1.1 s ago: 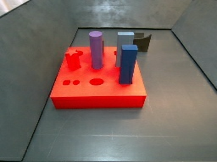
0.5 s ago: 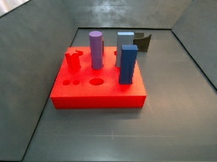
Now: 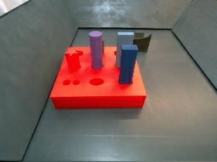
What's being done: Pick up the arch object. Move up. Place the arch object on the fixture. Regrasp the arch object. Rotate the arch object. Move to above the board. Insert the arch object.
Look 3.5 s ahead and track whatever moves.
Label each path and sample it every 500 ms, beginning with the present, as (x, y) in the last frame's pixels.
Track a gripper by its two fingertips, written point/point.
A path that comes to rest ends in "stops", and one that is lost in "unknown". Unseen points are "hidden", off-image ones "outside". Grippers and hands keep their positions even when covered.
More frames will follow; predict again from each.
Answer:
blue-gray arch block: hidden hidden (116, 10) (119, 22) (122, 30) (123, 35) (122, 39) (122, 39)
gripper: outside outside (128, 14)/(114, 13) (129, 28)/(116, 27) (130, 33)/(118, 32) (129, 36)/(117, 35) (129, 40)/(117, 39) (129, 40)/(117, 39)

